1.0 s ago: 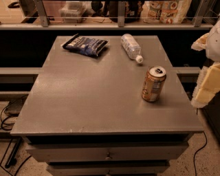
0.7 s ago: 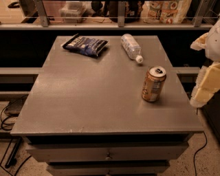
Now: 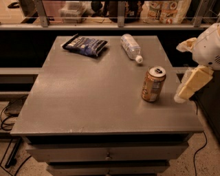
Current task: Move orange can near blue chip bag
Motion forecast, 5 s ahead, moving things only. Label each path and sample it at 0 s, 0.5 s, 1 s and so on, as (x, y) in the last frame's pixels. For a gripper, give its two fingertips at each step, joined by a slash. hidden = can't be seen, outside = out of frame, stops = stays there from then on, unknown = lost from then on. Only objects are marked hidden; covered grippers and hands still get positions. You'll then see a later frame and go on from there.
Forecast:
orange can: (154, 84) (154, 84) (152, 83) (149, 81) (145, 81) (139, 77) (129, 65) (126, 57) (125, 51) (120, 47) (114, 46)
robot gripper: (177, 100)/(177, 48) (166, 101)/(170, 54) (156, 93)/(161, 60) (147, 86)/(152, 64) (143, 86)/(148, 64) (136, 81)/(142, 60) (126, 68)/(133, 50) (123, 59)/(130, 43) (121, 52)/(128, 38) (116, 49)/(123, 35) (110, 48)/(117, 35)

